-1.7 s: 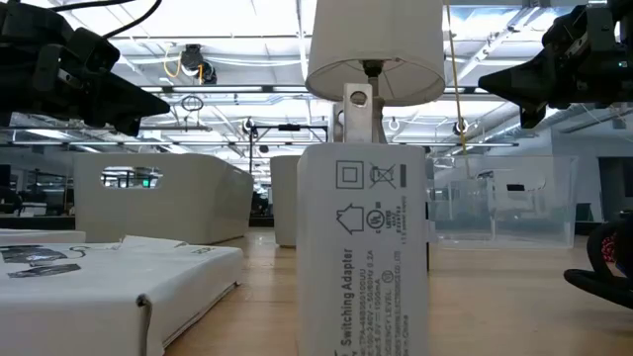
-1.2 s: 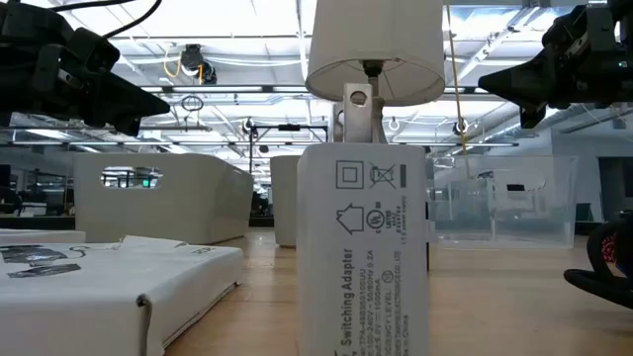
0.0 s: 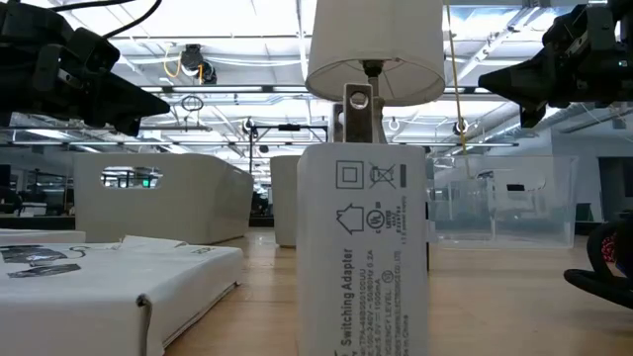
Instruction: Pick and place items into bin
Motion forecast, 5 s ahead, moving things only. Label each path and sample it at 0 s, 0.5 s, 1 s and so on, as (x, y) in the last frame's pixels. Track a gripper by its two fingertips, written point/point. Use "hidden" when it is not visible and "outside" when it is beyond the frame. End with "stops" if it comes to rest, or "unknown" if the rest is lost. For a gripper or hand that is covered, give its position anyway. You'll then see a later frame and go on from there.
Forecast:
robot's left gripper: (168, 106)/(165, 104) (167, 106)/(164, 104) (169, 98)/(166, 95) (170, 80)/(167, 76) (169, 78)/(166, 75) (168, 65)/(165, 62) (163, 85)/(159, 80) (162, 43)/(158, 39) (164, 58)/(161, 54) stops
robot's right gripper: (471, 93)/(471, 93) (471, 93)/(471, 93) (471, 93)/(471, 93) (471, 93)/(471, 93) (472, 76)/(471, 79) (487, 13)/(467, 31) (575, 41)/(534, 68) outside outside outside outside

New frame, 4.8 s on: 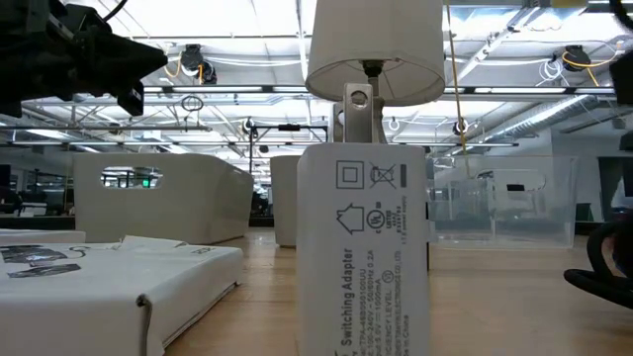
red braided cable bundle: hidden hidden (450, 121) (467, 156) (472, 166) (477, 174) (484, 183) (490, 213) (493, 230) stops
robot's right gripper: outside (481, 39)/(480, 39) (424, 109)/(425, 110) (436, 168)/(436, 168) (437, 171)/(438, 171) (436, 171)/(438, 171) (438, 175)/(439, 175) (440, 178)/(443, 180) (421, 145)/(429, 153) (444, 11)/(436, 35) (567, 105)/(535, 127)

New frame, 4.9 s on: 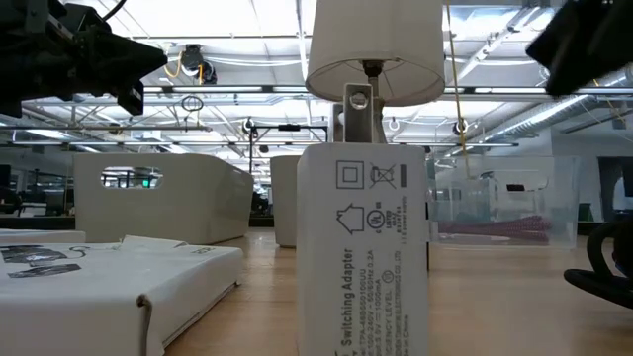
small black cable bundle: hidden hidden hidden (563, 109) (502, 157) (476, 203) (475, 221) stops
robot's right gripper: (549, 70)/(520, 97) outside outside (481, 52)/(481, 53) (440, 145)/(440, 145) (452, 188)/(452, 188) (437, 157)/(443, 161) outside/(484, 3) outside outside outside

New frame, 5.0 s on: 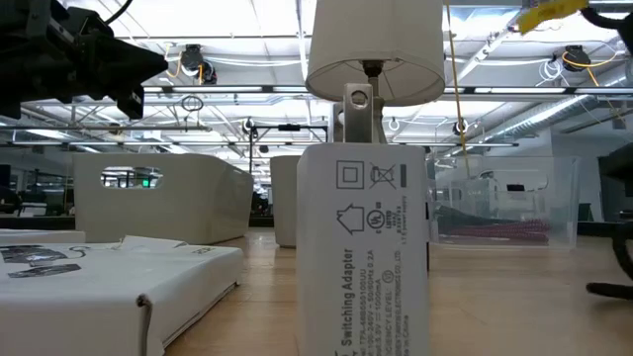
black cord with red strap: (625, 269) (502, 61) (462, 88) (473, 140) (484, 193) (489, 214) stops
robot's left gripper: (165, 63)/(161, 58) (165, 61)/(161, 57) (165, 61)/(161, 57) (165, 61)/(161, 57) (165, 61)/(161, 57) (159, 58)/(154, 54) (136, 116)/(135, 116) (106, 54)/(105, 54) outside outside outside
robot's right gripper: outside (451, 34)/(451, 37) (444, 140)/(445, 141) (447, 164)/(450, 165) (439, 157)/(449, 164) (441, 49)/(440, 50) (458, 76)/(458, 76) (464, 78)/(464, 78) (467, 65)/(467, 66) (492, 62)/(491, 62) (491, 76)/(491, 76)

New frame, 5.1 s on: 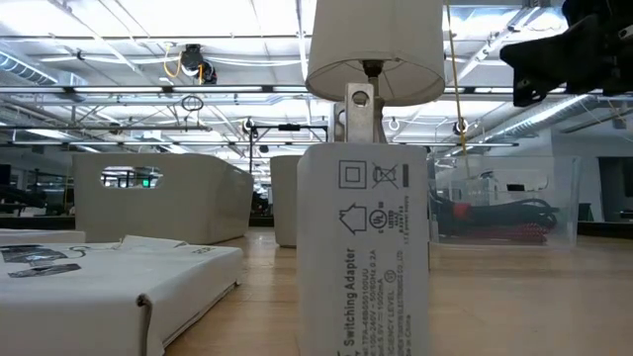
white and green package: hidden hidden hidden (97, 45) (216, 137) (200, 154) (202, 161) (191, 166) (177, 170) (176, 167) (188, 156)
robot's left gripper: outside outside outside (211, 23)/(211, 23) (198, 141)/(199, 141) (175, 161)/(176, 161) (174, 160)/(188, 155) (166, 153)/(183, 145) (141, 162)/(157, 158) (149, 160)/(160, 157) (159, 155)/(170, 150)

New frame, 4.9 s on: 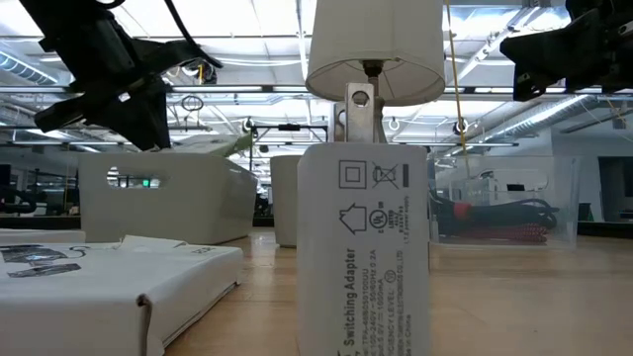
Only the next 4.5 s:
white and green package: (191, 155) (177, 158) (163, 162) (160, 167) hidden hidden hidden hidden hidden hidden
flat white box: (36, 238) (36, 238) (36, 238) (36, 238) (36, 238) (36, 238) (36, 238) (36, 238) (40, 236) (44, 122)
robot's left gripper: (163, 154)/(170, 150) (142, 160)/(166, 152) (132, 150)/(157, 141) (140, 153)/(150, 150) (145, 146)/(165, 141) (142, 132)/(146, 126) (31, 118)/outside outside outside outside
robot's right gripper: (491, 72)/(491, 72) (491, 71)/(491, 71) (491, 62)/(491, 62) (491, 62)/(491, 62) (474, 62)/(474, 62) (436, 58)/(436, 58) (467, 52)/(467, 52) stops

